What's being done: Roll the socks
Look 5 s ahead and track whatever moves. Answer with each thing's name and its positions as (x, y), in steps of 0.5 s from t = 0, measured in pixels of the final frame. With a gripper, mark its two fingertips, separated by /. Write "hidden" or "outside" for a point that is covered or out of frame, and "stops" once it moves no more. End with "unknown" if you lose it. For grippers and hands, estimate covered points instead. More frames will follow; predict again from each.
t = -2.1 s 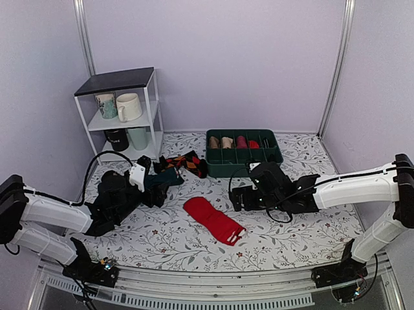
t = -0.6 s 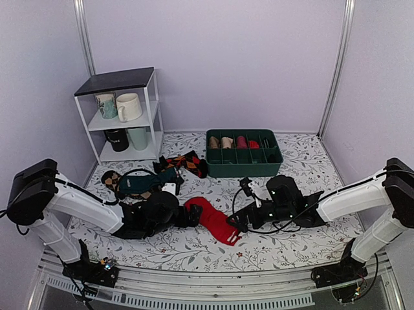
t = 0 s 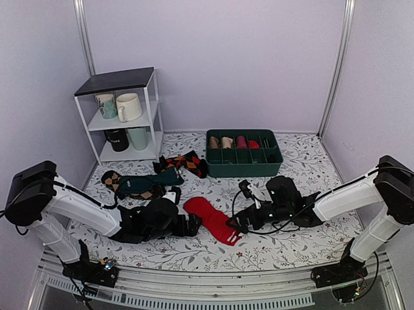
robot's left gripper: (178, 218)/(202, 220) (183, 218)/(206, 218) (192, 206)/(213, 207) (198, 201)/(217, 208) (181, 193)/(199, 205) (163, 207)/(180, 222) (171, 211)/(187, 227) (175, 212)/(190, 229) (182, 215)/(193, 239) (203, 230)/(204, 256) (211, 242)/(212, 256)
robot's right gripper: (227, 222)/(241, 213) (229, 230)/(243, 222) (223, 247)/(234, 237) (223, 245)/(236, 233) (236, 249)/(243, 227) (225, 258)/(228, 233) (223, 256)/(226, 235) (223, 254)/(224, 240) (221, 247)/(221, 247) stops

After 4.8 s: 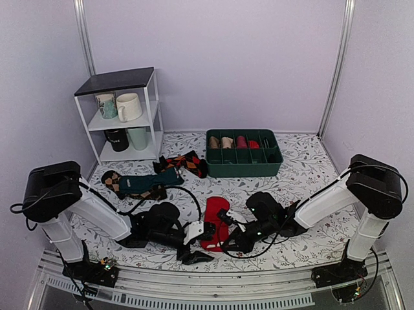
robot's left gripper: (212, 240)/(212, 259) (211, 244)/(212, 251) (209, 247)/(210, 247) (211, 250)/(211, 250) (211, 250)/(211, 250) (211, 251)/(212, 251) (211, 250)/(212, 251) (212, 251)/(212, 251) (212, 251)/(212, 251) (198, 225)/(205, 251) (201, 237)/(203, 262)
robot's right gripper: (222, 248)/(223, 248) (223, 249)/(223, 249) (223, 249)/(225, 244) (224, 259)/(225, 243) (220, 257)/(221, 243) (221, 256)/(224, 240) (224, 256)/(226, 241) (221, 257)/(222, 245) (221, 252)/(222, 247) (220, 247)/(220, 246) (223, 246)/(223, 246)

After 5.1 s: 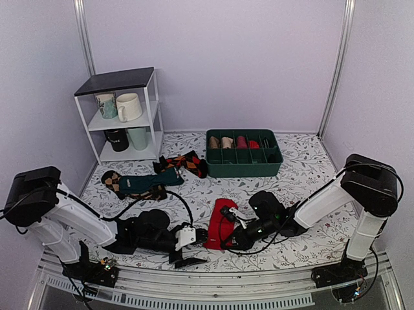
robot's left gripper: (204, 237)/(205, 262) (211, 241)/(212, 258) (208, 234)/(210, 252) (216, 245)/(217, 261) (213, 240)/(215, 257) (213, 245)/(214, 254) (215, 247)/(215, 248) stops
robot's right gripper: (223, 247)/(224, 246) (224, 248)/(224, 247) (224, 248)/(225, 248) (224, 248)/(224, 248) (224, 248)/(224, 248) (224, 248)/(225, 248) (224, 248)/(226, 246) (236, 249)/(239, 240) (227, 250)/(229, 240) (227, 252)/(228, 244) (228, 251)/(232, 238)

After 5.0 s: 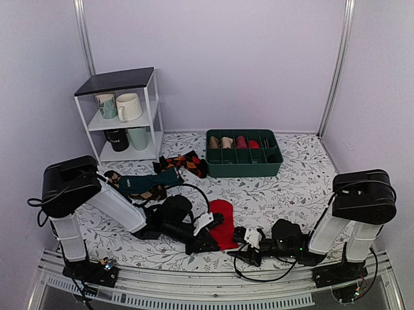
robot's left gripper: (217, 249)/(217, 250) (217, 249)/(217, 250) (217, 249)/(218, 250) (203, 237)/(205, 243) (208, 244)/(208, 255) (213, 243)/(213, 254) (215, 246)/(215, 248) (209, 239)/(211, 258) (212, 242)/(213, 256) (217, 244)/(217, 251) (216, 250)/(216, 251)
robot's right gripper: (228, 252)/(231, 239) (225, 253)/(228, 240) (226, 248)/(227, 245) (225, 248)/(226, 246) (225, 249)/(225, 247) (225, 249)/(225, 248) (225, 249)/(226, 248) (225, 250)/(226, 249) (225, 250)/(226, 249) (225, 250)/(226, 249) (226, 248)/(228, 245)

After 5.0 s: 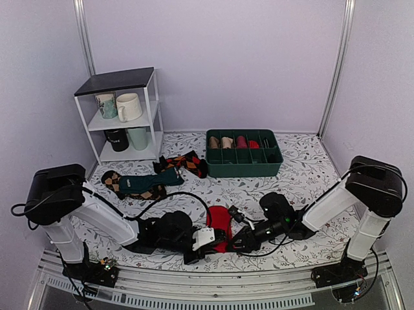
robot's left gripper: (216, 250)/(216, 250) (218, 251)/(219, 251) (219, 251)/(219, 252) (219, 251)/(219, 252) (205, 240)/(206, 249) (208, 240)/(209, 252) (212, 246)/(212, 254) (212, 251)/(212, 252) (216, 252)/(216, 253) stops
robot's right gripper: (227, 248)/(230, 243) (232, 256)/(234, 242) (226, 255)/(228, 243) (224, 253)/(226, 245) (225, 250)/(226, 248) (221, 252)/(222, 251) (221, 254)/(221, 253) (220, 255)/(222, 251) (235, 260)/(239, 247) (229, 261)/(232, 247) (226, 256)/(227, 252)

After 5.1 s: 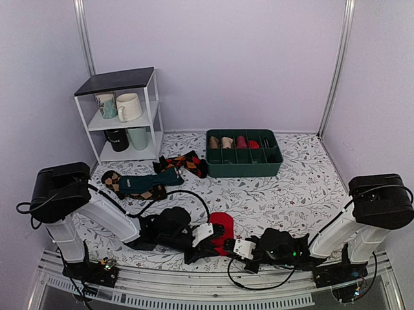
red socks: (221, 234) (219, 233) (214, 235) stops
robot's left gripper: (217, 252)/(217, 253) (205, 240)/(207, 256) (206, 246)/(206, 260) (208, 246)/(209, 256) (206, 245)/(207, 256) (203, 249)/(204, 256) (204, 254)/(204, 254) (208, 255)/(209, 256) stops
robot's right gripper: (226, 255)/(227, 252) (223, 253)/(224, 252) (218, 256)/(219, 255) (218, 257)/(219, 255) (218, 257)/(218, 256) (217, 258)/(218, 257) (216, 259)/(217, 255) (234, 260)/(238, 245) (224, 258)/(227, 244) (221, 260)/(224, 247) (221, 257)/(226, 241)

